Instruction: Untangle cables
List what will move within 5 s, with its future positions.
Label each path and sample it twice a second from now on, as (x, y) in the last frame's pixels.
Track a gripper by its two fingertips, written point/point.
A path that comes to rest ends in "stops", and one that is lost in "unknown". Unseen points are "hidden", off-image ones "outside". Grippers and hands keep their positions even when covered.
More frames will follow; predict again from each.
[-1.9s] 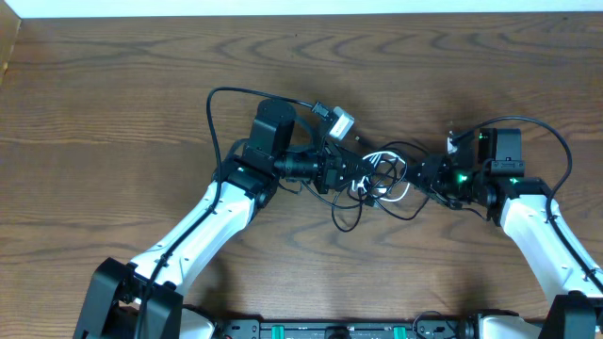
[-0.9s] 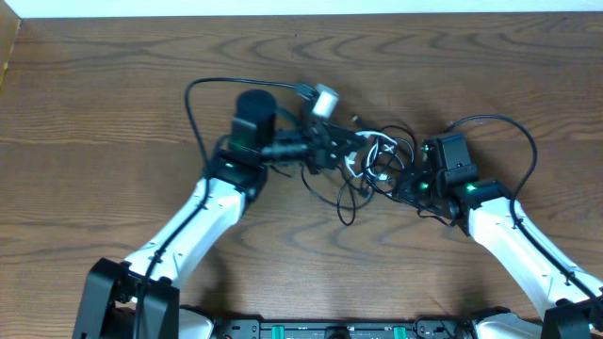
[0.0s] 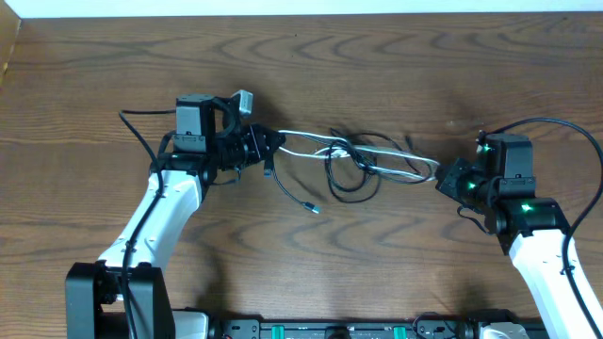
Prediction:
white cable: (356, 154) (341, 150) (369, 189) (362, 193) (360, 192) (361, 192) (359, 191) (360, 186) (352, 185) (347, 178) (352, 176)
black cable: (351, 168) (329, 162) (358, 196) stops
robot's left gripper: (281, 137)/(283, 137) (328, 156)/(328, 157) (297, 158)/(324, 167) (287, 154)/(322, 151) stops
robot's right gripper: (440, 171)/(444, 174) (427, 164)/(442, 175) (420, 166)/(437, 178) (411, 168)/(428, 180) (379, 179)/(390, 182) (388, 171)/(404, 175) (392, 178)/(399, 179) (385, 166)/(385, 166) (361, 162)/(361, 162) (350, 133)/(350, 133) (381, 116)/(381, 116)

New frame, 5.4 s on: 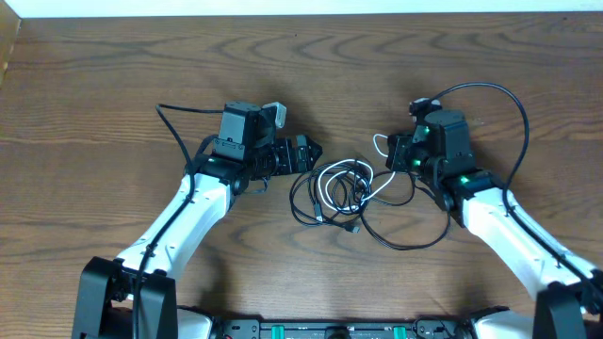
white cable: (357, 179) (348, 180) (347, 180) (346, 180) (343, 183) (336, 189) (335, 188) (350, 172) (358, 164) stops
black cable: (360, 200) (360, 200) (360, 200) (360, 200) (358, 202) (352, 206) (350, 206) (359, 194) (365, 187) stops
robot's left gripper: (285, 154)/(321, 150) (273, 151)/(311, 145) (263, 156)/(301, 148) stops
robot's right gripper: (389, 138)/(389, 138) (365, 154)/(365, 154) (371, 167)/(382, 165) (367, 164)/(377, 163) (361, 171)/(369, 169) (356, 178)/(365, 175) (353, 180)/(353, 180) (383, 157)/(383, 157) (383, 157)/(391, 156) (387, 161)/(387, 161) (387, 161)/(387, 161)

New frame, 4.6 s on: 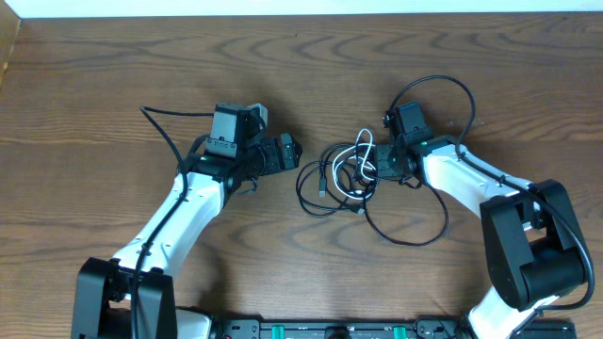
white cable: (357, 166) (357, 166) (359, 166) (368, 162) (380, 155) (391, 151) (413, 145) (408, 159) stops
black cable: (365, 187) (365, 187) (365, 187) (370, 184) (380, 179) (388, 176) (402, 174) stops
robot's right gripper: (387, 161)/(387, 161) (388, 161)/(388, 161) (388, 161)/(388, 161) (412, 144)/(412, 144) (420, 136)/(420, 136) (428, 136)/(428, 136) (450, 121)/(450, 121) (469, 132)/(469, 132) (449, 137)/(451, 137) (418, 148)/(435, 151) (404, 155)/(426, 160)

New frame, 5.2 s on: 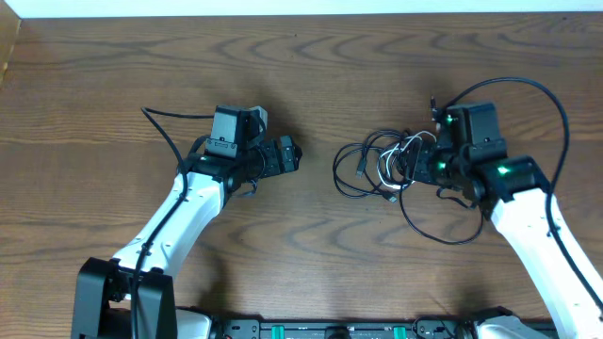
white cable: (404, 159) (402, 161) (400, 162) (371, 157) (363, 153) (363, 152) (362, 143) (361, 134) (370, 111) (376, 127) (379, 124)
black cable: (402, 176) (402, 176) (402, 176) (376, 173) (358, 169) (358, 168) (357, 163) (356, 158) (359, 147) (363, 160) (367, 157)
robot's right gripper: (399, 159)/(421, 164) (372, 164)/(404, 171) (367, 163)/(400, 170) (348, 157)/(351, 157) (341, 142)/(366, 136) (352, 127)/(379, 132) (344, 113)/(366, 122) (349, 104)/(349, 104) (366, 96)/(366, 96) (369, 111)/(369, 111) (381, 103)/(381, 103)

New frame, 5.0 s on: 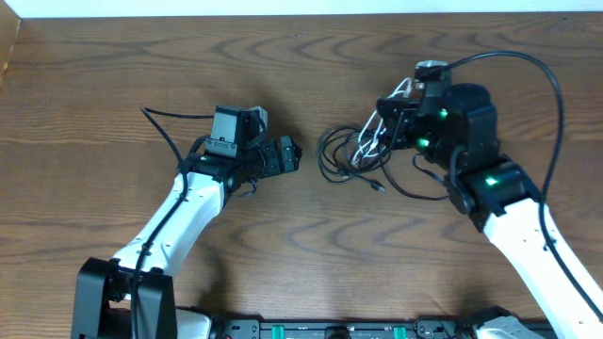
white cable: (379, 124) (368, 131) (356, 138) (341, 144) (334, 147) (333, 147) (332, 147) (333, 142) (335, 135) (342, 146) (348, 158)
black cable: (367, 157) (359, 162) (351, 167) (347, 168) (345, 169) (345, 169) (345, 169) (346, 170) (347, 172) (350, 171) (353, 170)
robot's right gripper: (381, 103)/(381, 103) (378, 108)/(378, 108) (355, 120)/(357, 120) (363, 112)/(368, 112) (340, 139)/(353, 137) (332, 162)/(344, 156) (335, 157)/(343, 153) (336, 155)/(336, 155) (355, 116)/(355, 116) (403, 117)/(403, 117) (438, 140)/(447, 142)

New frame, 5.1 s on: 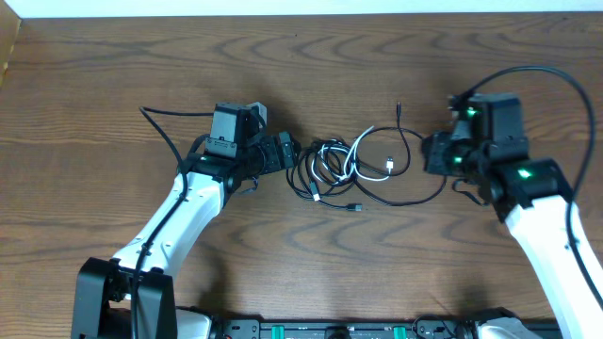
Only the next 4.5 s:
white cable: (350, 160) (348, 160) (345, 160) (348, 160) (356, 158) (356, 158) (355, 158) (352, 157) (346, 163) (338, 165)
robot's left gripper: (264, 155)/(299, 147) (261, 155)/(296, 145) (256, 154)/(292, 143) (256, 154)/(292, 143) (264, 157)/(297, 142) (292, 148)/(327, 141) (297, 140)/(336, 149) (303, 149)/(319, 154) (303, 160)/(305, 161) (309, 164)/(311, 163)
robot's right gripper: (421, 146)/(431, 148) (339, 178)/(359, 178) (335, 173)/(341, 172) (355, 151)/(355, 151) (400, 128)/(410, 128) (380, 151)/(399, 153) (389, 159)/(412, 162) (390, 161)/(413, 165) (373, 166)/(398, 171) (348, 189)/(372, 190)

